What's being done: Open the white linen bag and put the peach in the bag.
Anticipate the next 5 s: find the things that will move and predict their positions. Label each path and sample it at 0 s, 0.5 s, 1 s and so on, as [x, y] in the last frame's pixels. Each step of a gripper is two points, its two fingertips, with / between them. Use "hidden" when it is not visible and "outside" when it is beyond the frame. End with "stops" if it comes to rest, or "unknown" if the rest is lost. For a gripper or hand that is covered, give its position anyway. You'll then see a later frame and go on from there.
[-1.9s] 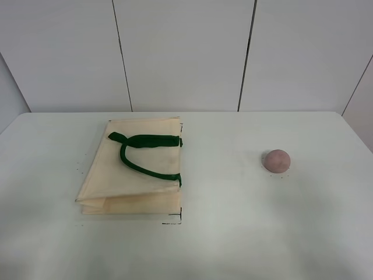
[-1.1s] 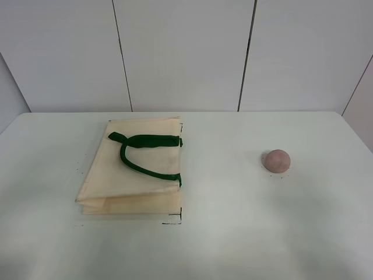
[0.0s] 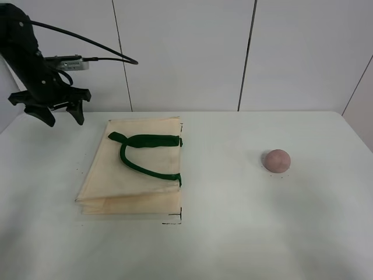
white linen bag with green handles: [134, 167] [134, 167] [134, 167] [134, 167] [134, 167] [133, 165] [133, 160] [132, 155] [132, 149] stops
left gripper: [52, 127]/[81, 125] [98, 143]/[125, 140] [111, 156]/[135, 154] [116, 162]/[134, 160] [125, 163]/[128, 162] [125, 123]/[129, 122] [120, 99]/[124, 98] [115, 74]/[120, 73] [111, 50]/[116, 49] stops
right gripper: outside outside outside outside outside outside outside outside [303, 134]/[350, 132] [271, 150]/[306, 151] [262, 162]/[293, 162]

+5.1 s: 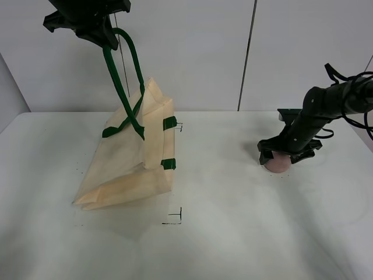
pink peach: [277, 161] [269, 148] [214, 91] [163, 135] [148, 137] [140, 154] stops
right gripper: [261, 164]/[291, 163] [263, 147]/[267, 147] [206, 90]/[210, 92] [151, 132]/[155, 135] [137, 137]/[141, 139] [129, 142]/[140, 147] [167, 148]/[197, 139] [221, 138]/[254, 132] [262, 138]/[297, 137] [300, 178]/[339, 177] [338, 223]/[372, 223]

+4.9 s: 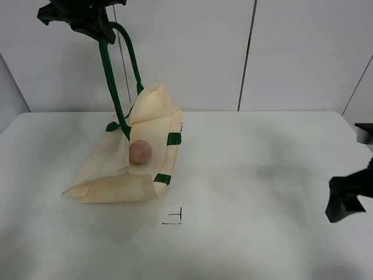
white linen bag with green handles: [129, 149] [129, 149] [130, 157] [130, 163] stops
left gripper: [108, 44]/[114, 43] [108, 45]/[114, 44] [117, 72]/[122, 71] [126, 111]/[131, 110] [108, 126]/[119, 125] [73, 124]/[95, 123] outside outside outside outside outside
right gripper: [331, 222]/[372, 221] [371, 231]/[372, 231] outside outside outside outside outside outside outside outside outside

